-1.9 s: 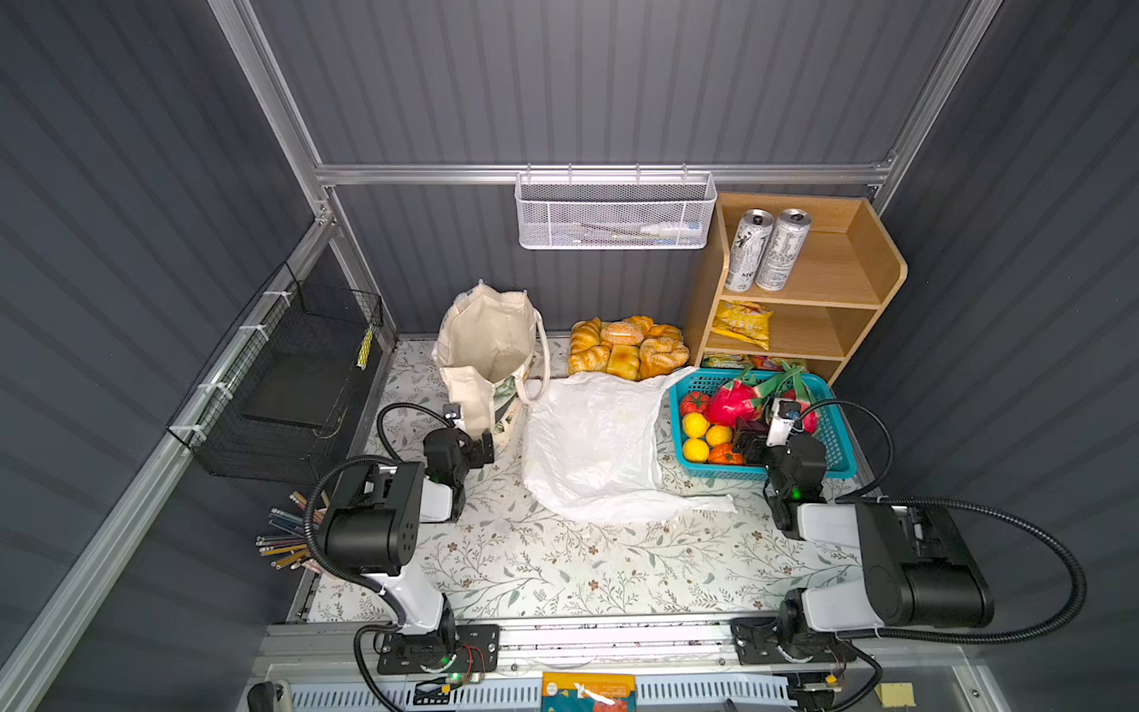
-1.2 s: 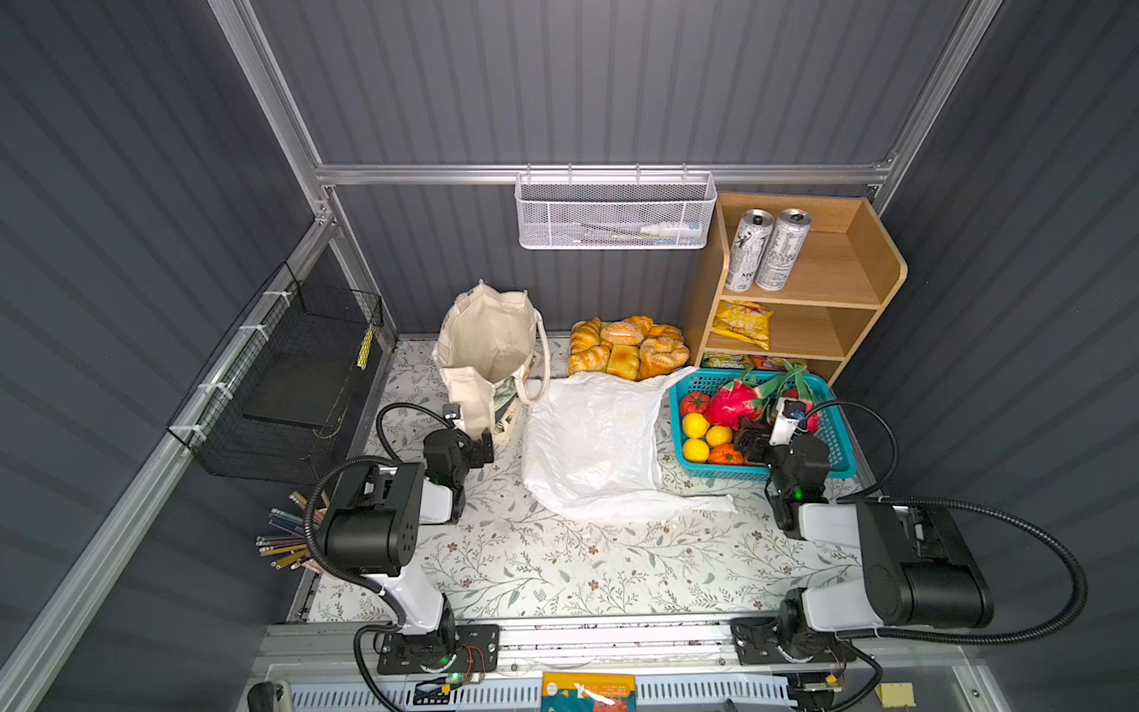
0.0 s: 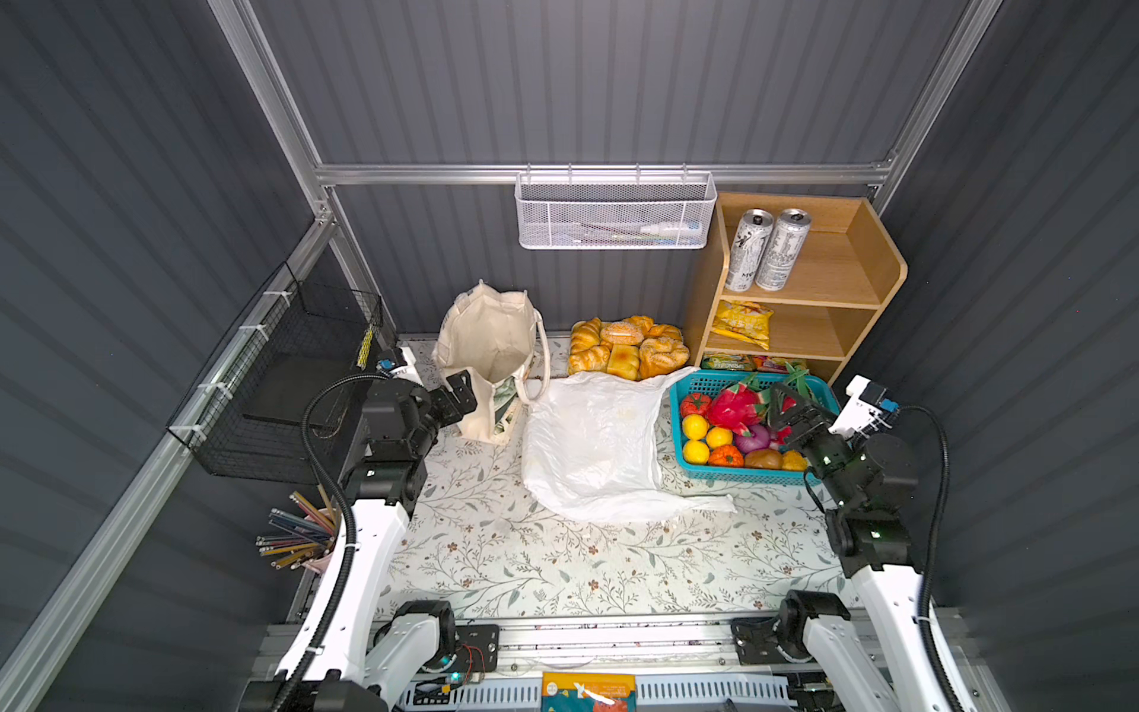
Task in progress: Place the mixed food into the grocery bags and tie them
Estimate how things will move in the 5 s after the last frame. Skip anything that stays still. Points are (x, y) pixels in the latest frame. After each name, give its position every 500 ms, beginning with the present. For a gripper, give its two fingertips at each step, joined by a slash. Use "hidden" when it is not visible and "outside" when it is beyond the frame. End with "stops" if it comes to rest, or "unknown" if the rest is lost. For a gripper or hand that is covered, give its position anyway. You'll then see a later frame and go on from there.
cream canvas tote bag: (489, 361) (489, 361) (489, 361) (489, 361) (489, 361) (491, 361) (508, 413) (512, 433) (509, 425) (511, 424) (525, 424)
white plastic bag: (600, 449) (600, 449) (600, 449) (600, 449) (600, 449) (600, 449) (623, 471) (632, 481) stops
robot's left gripper: (427, 391)/(468, 375) (479, 364)/(523, 357) (506, 374)/(549, 370) (501, 317)/(548, 320) (505, 350)/(544, 359) (525, 367)/(525, 367) (534, 406)/(535, 406) (534, 388)/(579, 395) (428, 371)/(480, 365) (454, 405)/(471, 402) (462, 406)/(462, 406)
robot's right gripper: (776, 388)/(801, 398) (727, 412)/(758, 428) (731, 436)/(767, 457) (692, 421)/(725, 431) (655, 424)/(692, 425) (654, 423)/(693, 423) (638, 406)/(674, 405) (620, 396)/(655, 394) (541, 382)/(578, 374) (552, 405)/(567, 401) (583, 406)/(590, 405)

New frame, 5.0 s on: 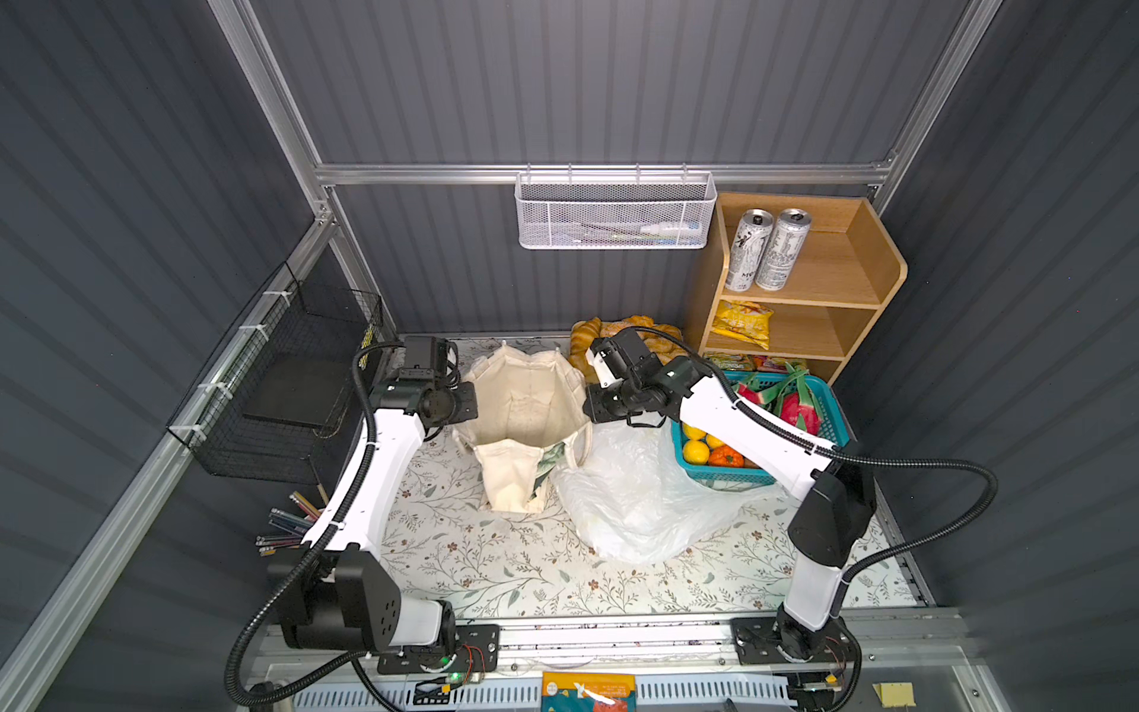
silver drink can: (781, 249) hidden (781, 249) (781, 249) (781, 249) (783, 244) (785, 244) (765, 252) (740, 262) (543, 367) (526, 383)
robot's right gripper: (583, 406)/(590, 405) (644, 310)/(678, 310) (809, 231)/(845, 248) (781, 245)/(813, 259) (770, 243)/(803, 254) (771, 232)/(802, 241) (776, 229)/(800, 235) (792, 239)/(818, 247) (731, 253)/(757, 254) (529, 360)/(549, 348) (495, 387)/(514, 372)

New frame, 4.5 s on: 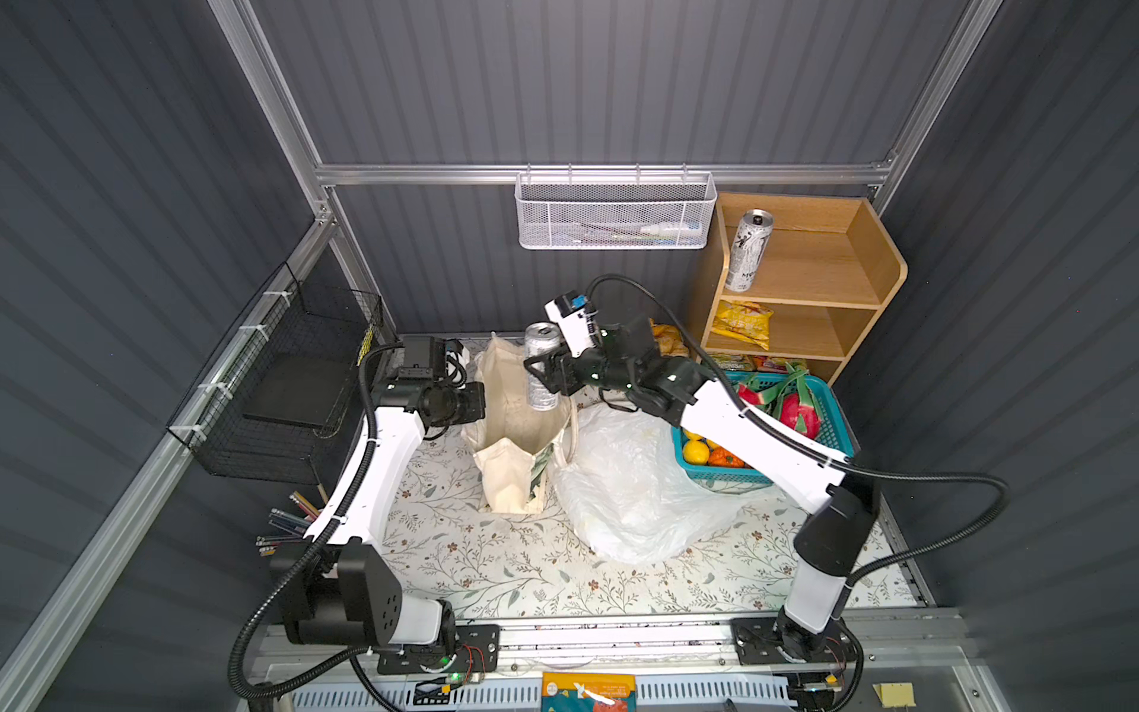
white plastic bag: (635, 481) (635, 481) (634, 481) (634, 481) (634, 481) (634, 481) (630, 483) (622, 490) (610, 502) stops
silver drink can: (543, 367) (526, 383) (509, 400) (499, 412) (501, 418) stops
teal basket of fruit: (762, 427) (762, 427) (762, 427) (762, 427) (762, 427) (762, 427) (761, 437) (762, 459) (772, 482) stops
robot's right gripper: (529, 360)/(549, 348) (495, 387)/(514, 372) (494, 418)/(511, 403) (485, 404)/(513, 380) (588, 361)/(621, 350) (695, 428)/(725, 435) (714, 459)/(735, 463) (715, 498)/(736, 508) (719, 458)/(741, 474) (757, 366)/(774, 388) (719, 372)/(738, 389)

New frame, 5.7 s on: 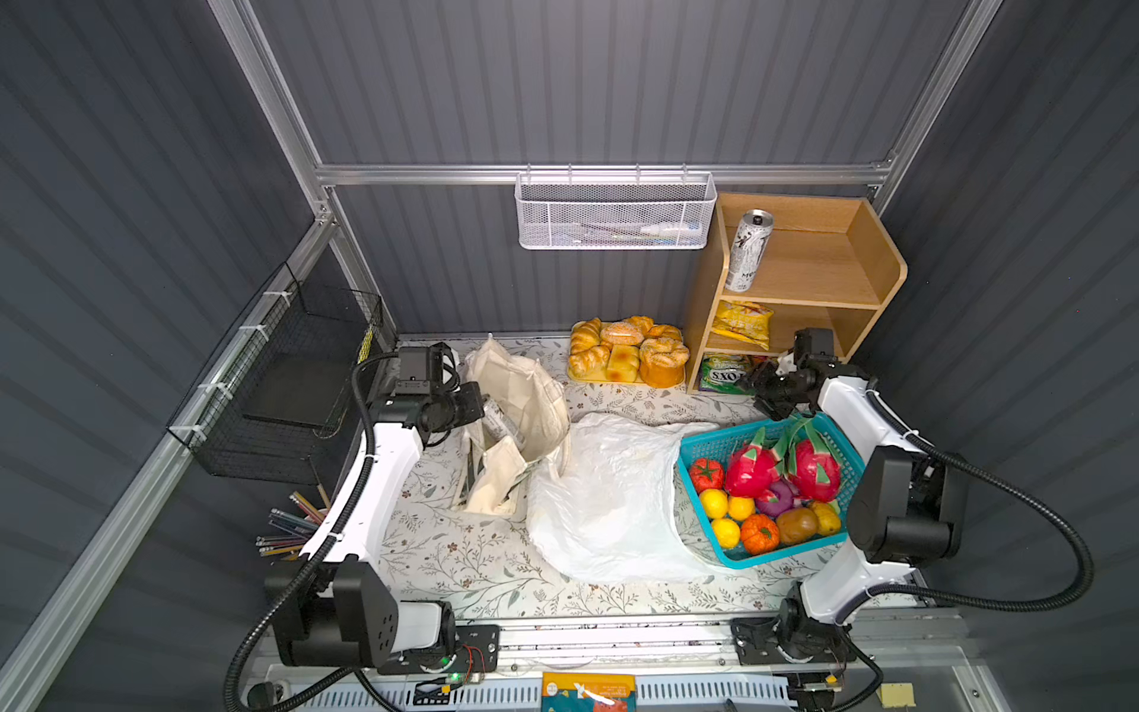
cream canvas tote bag: (513, 425) (513, 425) (512, 425) (511, 424) (511, 424) (511, 424) (511, 424) (513, 424) (511, 421) (491, 411) (472, 400)
silver drink can: (498, 424) (498, 424) (498, 424) (497, 424) (495, 424) (496, 424) (497, 424) (499, 424) (498, 421) (490, 410) (482, 398)
yellow chip bag: (742, 324) (741, 321) (740, 320) (740, 320) (746, 329) (674, 352) (584, 379) (509, 408) (488, 427) (480, 418) (473, 408)
robot's left gripper: (480, 404)/(480, 404) (480, 405)/(481, 405) (480, 405)/(481, 405) (481, 404)/(481, 404) (481, 404)/(481, 404) (480, 401)/(480, 401) (480, 402)/(480, 402) (480, 401)/(480, 401) (475, 396)/(475, 396) (444, 363)/(444, 363) (422, 358)/(439, 356)
robot's right gripper: (738, 381)/(755, 399) (749, 329)/(756, 351) (756, 325)/(761, 347) (757, 317)/(760, 335) (762, 334)/(762, 334) (759, 356)/(759, 356) (599, 379)/(599, 379) (515, 392)/(533, 395) (552, 380)/(579, 378) (532, 376)/(534, 376) (514, 366)/(533, 368)

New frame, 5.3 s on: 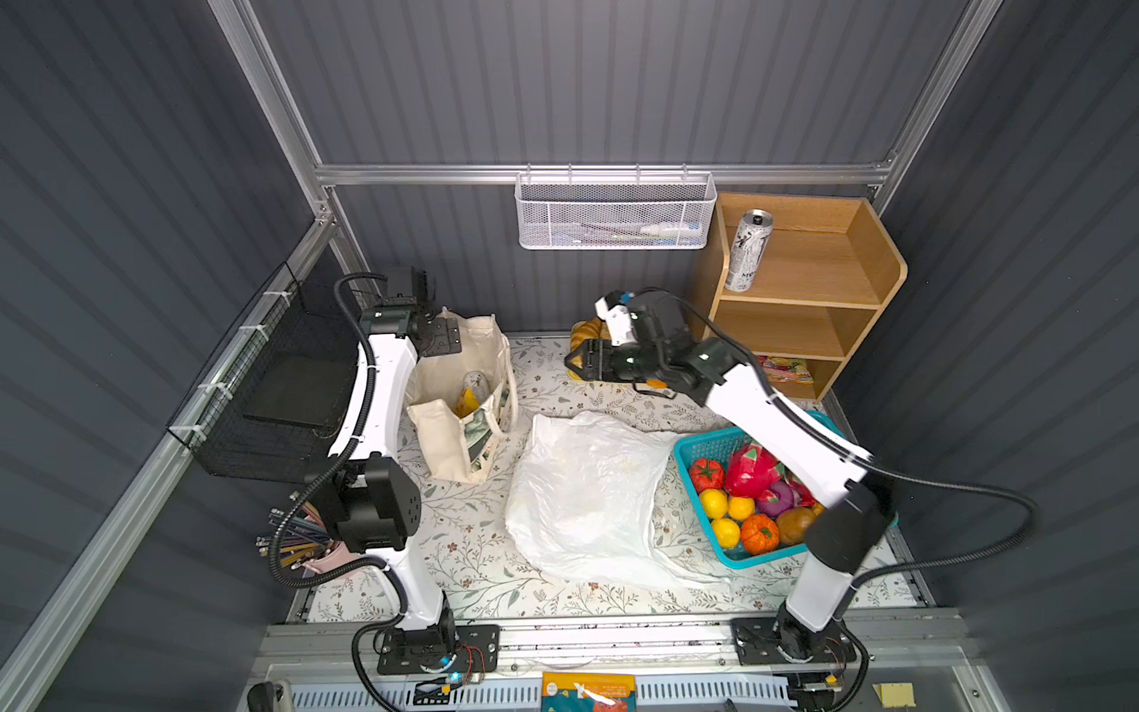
white plastic bag: (589, 500) (589, 500) (589, 500) (571, 495) (569, 443) (583, 429) (585, 431) (582, 435) (576, 437) stops
robot's left gripper: (402, 347)/(449, 341) (395, 326)/(446, 315) (459, 361)/(509, 356) (465, 367)/(514, 362) (489, 387)/(536, 385) (534, 463)/(579, 481) (559, 468)/(596, 496) (579, 481)/(606, 509) (594, 488)/(594, 488) (583, 481)/(583, 481) (580, 485)/(580, 485)
robot's right gripper: (565, 361)/(589, 362) (625, 466)/(653, 467) (626, 476)/(658, 484) (616, 477)/(624, 480) (616, 401)/(616, 401) (609, 399)/(629, 406) (623, 478)/(648, 478) (632, 475)/(659, 475) (641, 444)/(666, 447) (616, 429)/(636, 437) (625, 423)/(642, 435)

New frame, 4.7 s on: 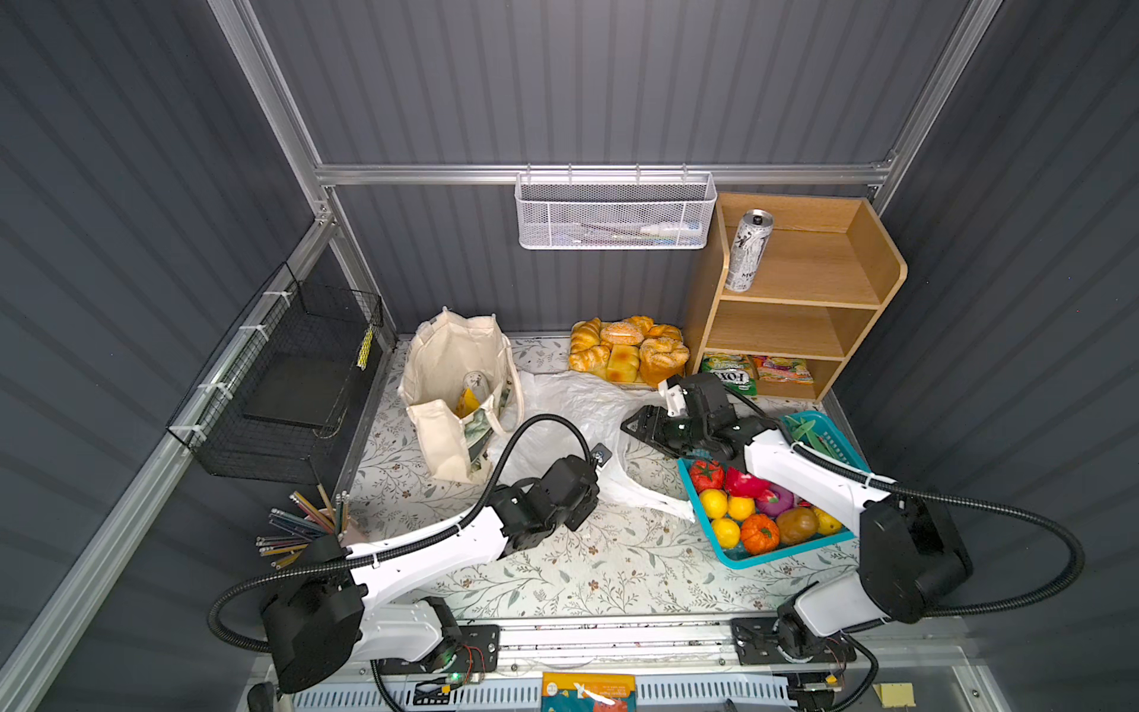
robot's left gripper: (582, 484)/(582, 484) (580, 485)/(580, 485) (558, 467)/(587, 491) (592, 441)/(623, 465) (610, 435)/(625, 443) (639, 432)/(639, 432) (609, 434)/(619, 440) (613, 432)/(640, 450) (622, 441)/(622, 441) (628, 416)/(628, 416) (629, 430)/(629, 430)
robot's right gripper: (623, 423)/(641, 433) (616, 421)/(631, 435) (610, 411)/(610, 411) (605, 412)/(605, 412) (605, 413)/(605, 413) (665, 400)/(684, 414) (736, 465)/(777, 491) (745, 456)/(785, 485) (746, 458)/(785, 489) (734, 452)/(769, 482) (735, 457)/(763, 484)

